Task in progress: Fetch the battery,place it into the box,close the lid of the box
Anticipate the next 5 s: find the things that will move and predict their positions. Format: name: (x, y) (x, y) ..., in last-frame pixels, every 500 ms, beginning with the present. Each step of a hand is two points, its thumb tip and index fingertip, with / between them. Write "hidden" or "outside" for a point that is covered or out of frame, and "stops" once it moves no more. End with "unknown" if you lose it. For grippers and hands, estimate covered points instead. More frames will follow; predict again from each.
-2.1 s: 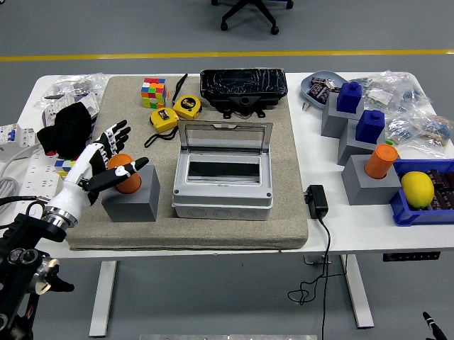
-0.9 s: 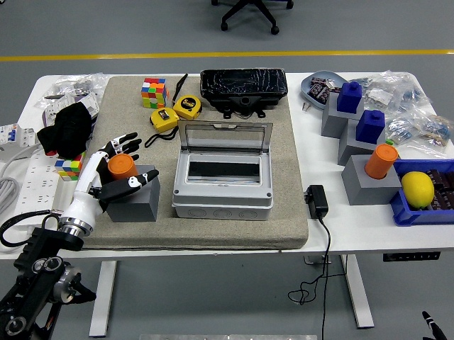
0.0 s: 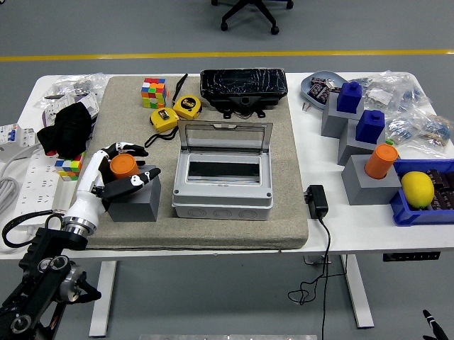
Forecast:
orange cylindrical battery: (127, 174) (126, 175) (119, 179) (116, 179) (112, 175) (105, 169) (102, 158) (110, 145) (138, 146) (179, 160) (214, 176)
left robot hand: (159, 171)/(147, 154) (157, 171)/(139, 155) (155, 172)/(137, 173) (153, 169)/(132, 171) (148, 162)/(128, 165) (142, 151)/(121, 156) (142, 142)/(119, 146) (155, 138)/(129, 138) (184, 150)/(158, 142) (222, 173)/(200, 160) (250, 194)/(233, 179)
human hand on the left: outside outside outside outside outside (82, 27)/(74, 37) (150, 22)/(140, 31) (202, 8)/(198, 17) (205, 8)/(203, 17) (201, 10)/(199, 19) (201, 11)/(199, 20)
human hand on the right: outside outside outside outside outside outside (210, 110)/(206, 126) (212, 122)/(206, 140) stops

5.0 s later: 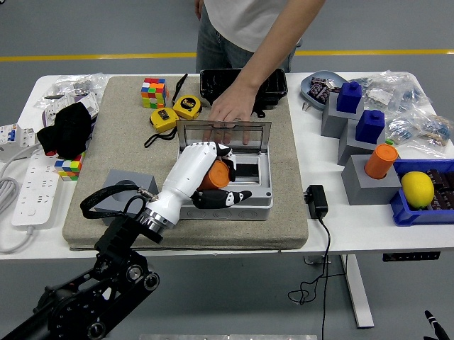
orange cylindrical battery: (214, 176) (225, 169) (219, 157) (219, 154) (218, 158) (218, 158) (218, 159) (218, 160) (236, 171) stops
left robot hand: (250, 194)/(233, 179) (259, 188)/(243, 174) (251, 174)/(237, 160) (251, 171)/(236, 158) (262, 171)/(236, 161) (261, 171)/(236, 161) (261, 171)/(235, 163) (262, 173)/(235, 165) (262, 174)/(233, 165) (278, 171)/(251, 158) (294, 148)/(267, 128)
human hand on the left: (201, 11)/(199, 20) (197, 14)/(196, 23) (195, 19)/(194, 28) stops

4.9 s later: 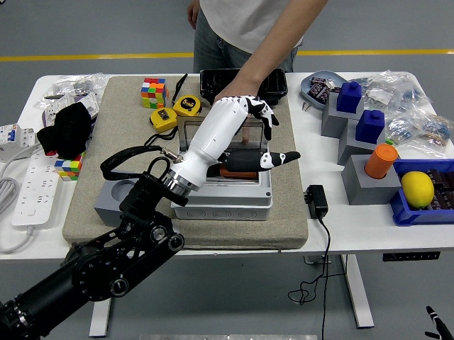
transparent hinged box lid: (223, 134) (223, 134) (223, 134) (224, 139) (224, 150) (223, 163) (223, 167) stops
left robot hand: (299, 155)/(269, 139) (275, 122)/(259, 87) (264, 134)/(244, 104) (264, 154)/(242, 123) (274, 177)/(253, 144) (282, 199)/(263, 168) (276, 185)/(258, 152) (207, 91)/(202, 61) (49, 48)/(80, 35) (25, 73)/(60, 71) (45, 75)/(71, 74)
human hand on the left: (194, 21)/(194, 29) (194, 21)/(194, 30) (194, 21)/(195, 29) (194, 21)/(195, 29) (193, 22)/(194, 30) (187, 20)/(187, 27) (168, 7)/(167, 15) outside outside outside outside
human hand on the right: (214, 123)/(206, 142) (214, 123)/(206, 142) (214, 123)/(206, 142) (213, 121)/(206, 142) (211, 115)/(206, 142) (210, 113)/(206, 143) (196, 105)/(196, 127) (138, 67)/(158, 65) outside outside outside

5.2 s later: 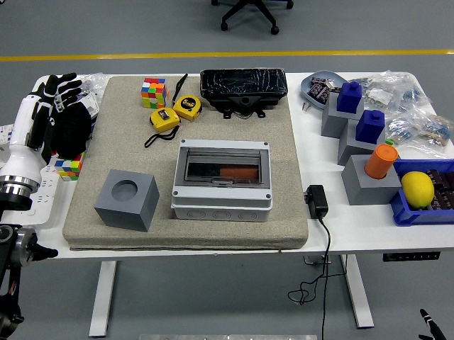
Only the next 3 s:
left robot hand: (52, 76)/(75, 75) (52, 77)/(75, 75) (49, 76)/(72, 75) (44, 76)/(69, 75) stops

